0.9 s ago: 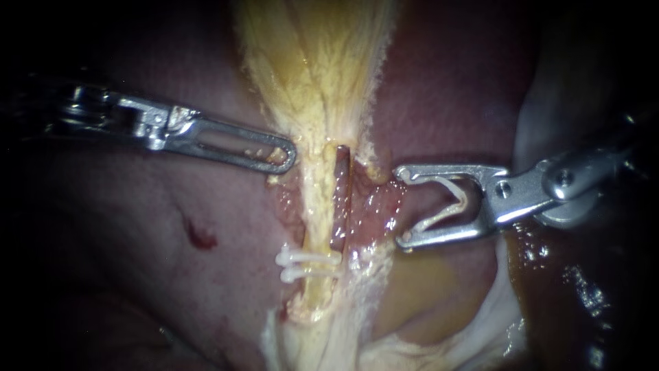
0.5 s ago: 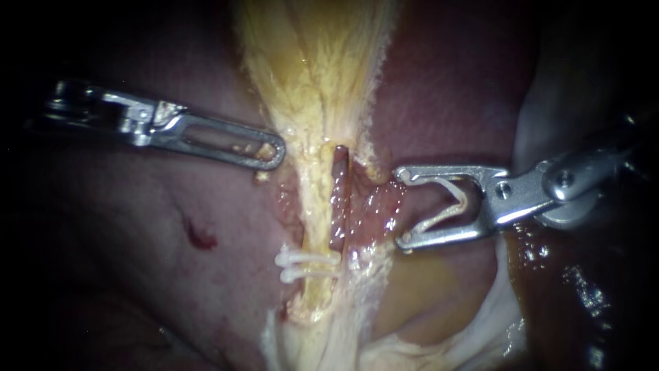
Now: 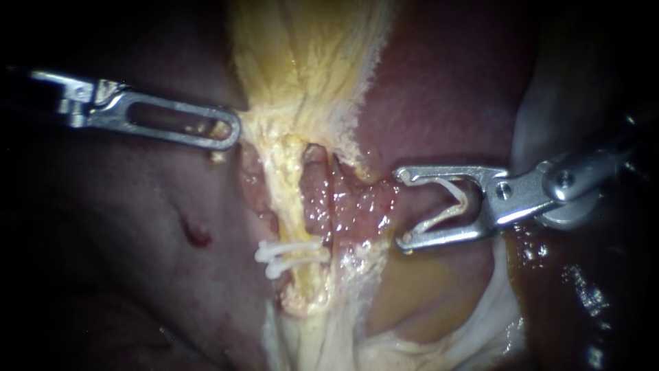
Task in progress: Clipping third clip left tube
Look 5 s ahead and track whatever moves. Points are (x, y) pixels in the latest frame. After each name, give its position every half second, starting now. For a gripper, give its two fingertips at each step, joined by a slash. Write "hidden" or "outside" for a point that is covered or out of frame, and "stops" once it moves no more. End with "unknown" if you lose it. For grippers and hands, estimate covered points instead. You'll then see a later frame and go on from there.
white surgical clip: (437, 207) (416, 209) (375, 211) (344, 212) (339, 213) (320, 224) (301, 234) (288, 240) (288, 240) (289, 247) (276, 251)
left gripper: (241, 129)/(239, 134) (236, 130)/(234, 135) (241, 133)/(239, 138) (245, 136)/(243, 142) (247, 137)/(245, 142) (248, 137)/(246, 142) (250, 137)/(248, 143) (251, 138)/(249, 143) stops
right gripper: (396, 173)/(397, 245) (376, 176)/(376, 249) (338, 183)/(337, 250) (309, 186)/(307, 248) (308, 188)/(304, 247) (291, 197)/(284, 259) (271, 208)/(265, 271) (255, 216)/(255, 277) (252, 218)/(254, 276) (254, 224)/(256, 283) (241, 234)/(245, 288)

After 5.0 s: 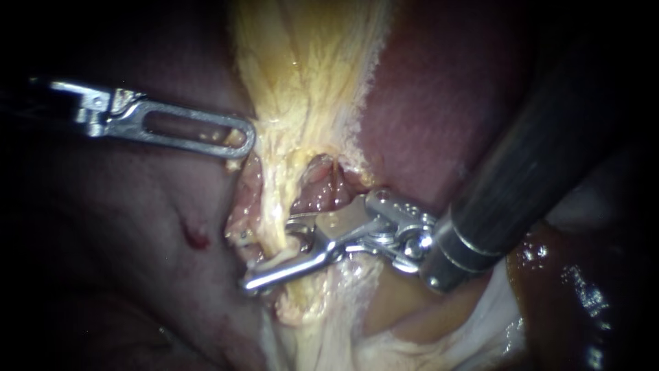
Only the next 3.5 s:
white surgical clip: (276, 251) (277, 249) (284, 213) (286, 202) (290, 215) (293, 224) (289, 224) (289, 234)
right gripper: (241, 234)/(245, 288) (241, 232)/(244, 285) (243, 195)/(250, 244) (244, 183)/(250, 231) (248, 196)/(255, 245) (250, 207)/(258, 254) (247, 213)/(252, 243) (248, 229)/(251, 245)

